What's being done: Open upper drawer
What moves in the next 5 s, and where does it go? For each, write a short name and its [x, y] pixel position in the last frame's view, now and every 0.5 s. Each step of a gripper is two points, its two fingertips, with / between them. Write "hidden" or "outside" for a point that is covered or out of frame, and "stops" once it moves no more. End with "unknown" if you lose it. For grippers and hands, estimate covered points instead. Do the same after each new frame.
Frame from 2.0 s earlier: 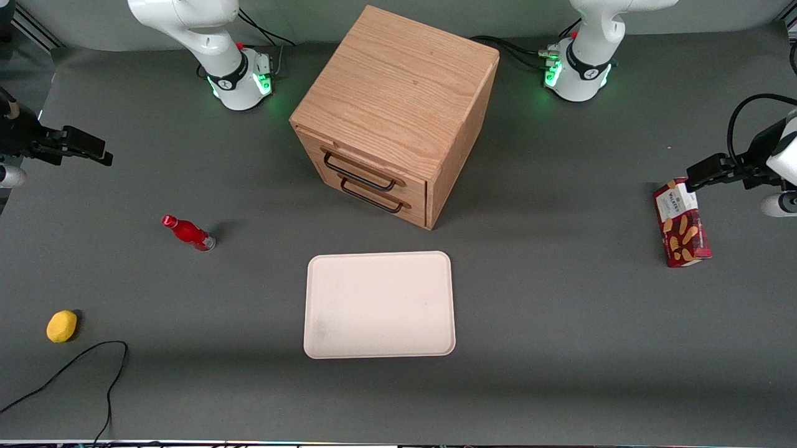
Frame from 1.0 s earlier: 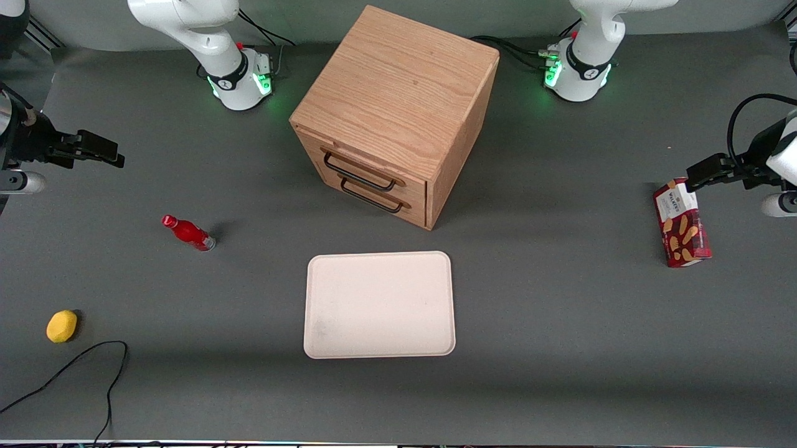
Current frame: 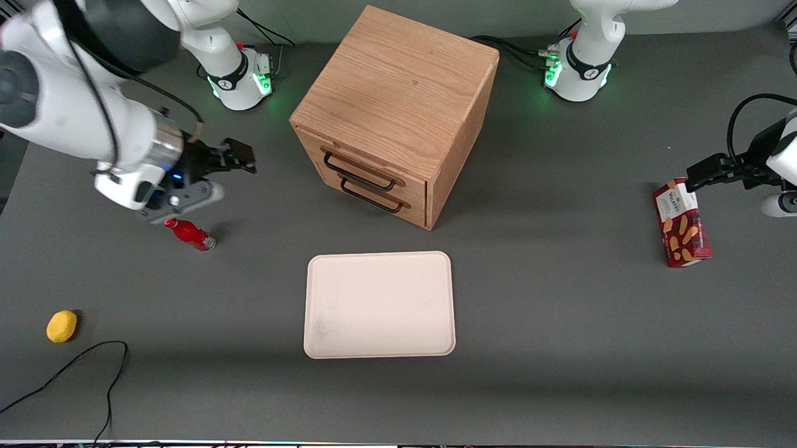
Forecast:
gripper: [209, 184]/[250, 168] [264, 195]/[301, 170] [297, 197]/[323, 162] [324, 201]/[345, 165] [327, 203]/[344, 166] [329, 203]/[344, 165] [333, 203]/[347, 165] [337, 203]/[351, 166] [344, 204]/[358, 168] stops

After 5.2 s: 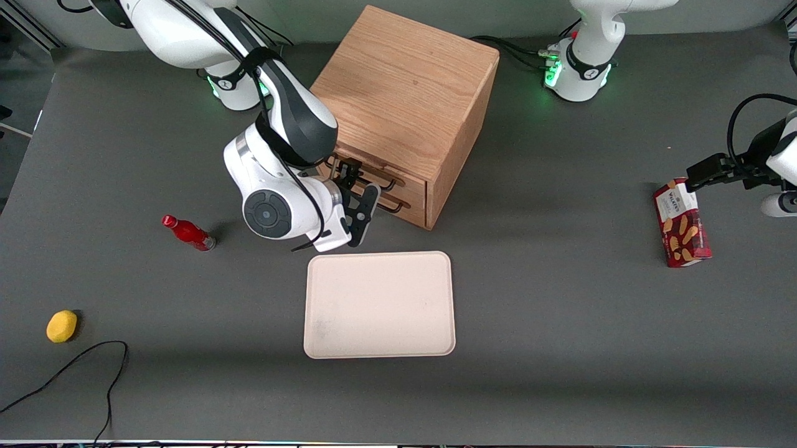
wooden upper drawer with black handle: [385, 126] [382, 131] [381, 134] [379, 137] [377, 141] [372, 150] [366, 160] [362, 169] [357, 177] [352, 186] [347, 195]
gripper: [346, 209]/[359, 174] [342, 213]/[355, 177] [341, 214]/[354, 178] [335, 219]/[349, 184] [334, 225]/[348, 190] [328, 235]/[342, 200] [322, 246]/[336, 210] [315, 256]/[329, 220] [309, 268]/[325, 232] [306, 278]/[322, 242] [296, 285]/[314, 249]

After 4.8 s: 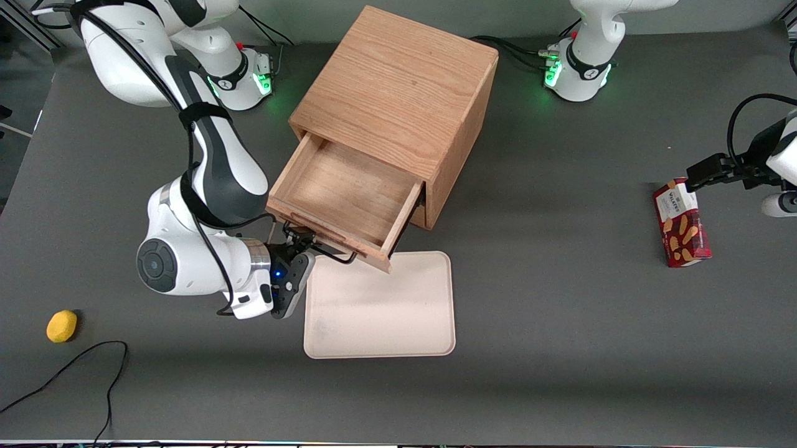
wooden upper drawer with black handle: [349, 190] [345, 199] [343, 203] [341, 206] stops
gripper: [301, 282]/[318, 246] [293, 290]/[312, 254] [289, 295]/[308, 259] [282, 302]/[302, 267] [277, 307]/[298, 272] [273, 310]/[294, 275] [255, 309]/[277, 273] [175, 283]/[207, 252] [117, 223]/[158, 202] [88, 175]/[132, 165] [74, 174]/[120, 167]

